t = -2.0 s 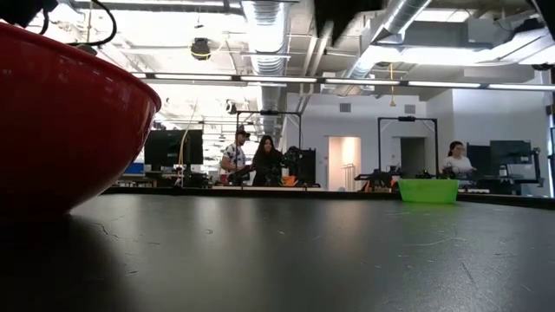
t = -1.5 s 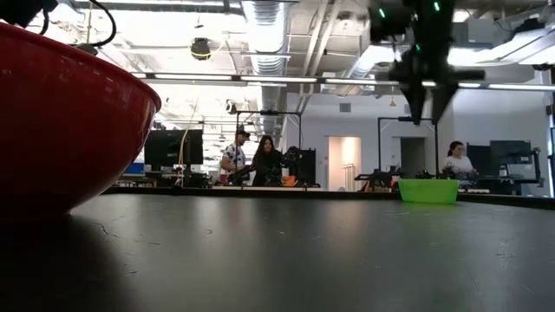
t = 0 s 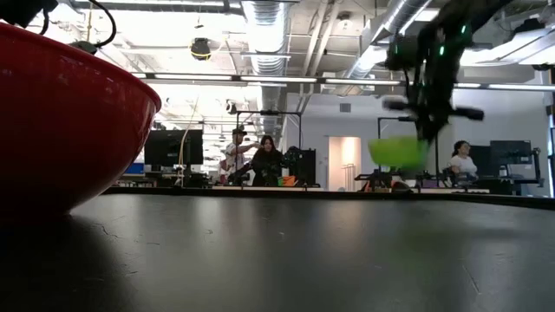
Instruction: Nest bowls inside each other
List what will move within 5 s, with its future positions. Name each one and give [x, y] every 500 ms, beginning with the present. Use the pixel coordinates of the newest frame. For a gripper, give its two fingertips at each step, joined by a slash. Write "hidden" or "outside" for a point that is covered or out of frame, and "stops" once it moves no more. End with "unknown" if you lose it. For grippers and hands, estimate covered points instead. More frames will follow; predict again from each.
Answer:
small green bowl: [398, 153] [311, 71] [118, 5] [4, 42] hidden hidden hidden hidden hidden hidden hidden
large red bowl: [54, 120] [54, 120] [54, 120] [53, 120] [58, 119] [62, 118] [68, 117] stops
black robot gripper: [421, 152]/[426, 154] [335, 78]/[339, 83] [134, 24]/[140, 30] [28, 59]/[35, 67] [49, 80]/[58, 90] [69, 101]/[82, 113] [76, 85]/[106, 113] [104, 69]/[133, 89] outside outside outside

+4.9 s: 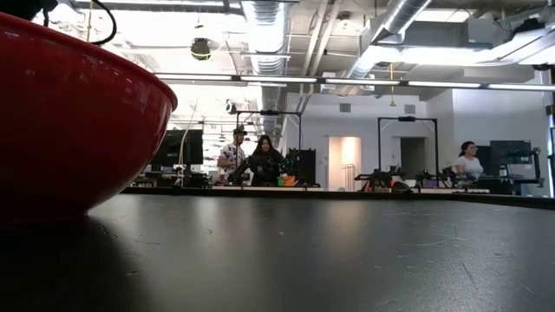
black robot gripper: outside [398, 32]/[403, 33] [409, 50]/[413, 53] [421, 69]/[423, 72] [429, 84]/[430, 88] [431, 93]/[432, 98] [434, 103]/[435, 108] [435, 109]/[436, 114] stops

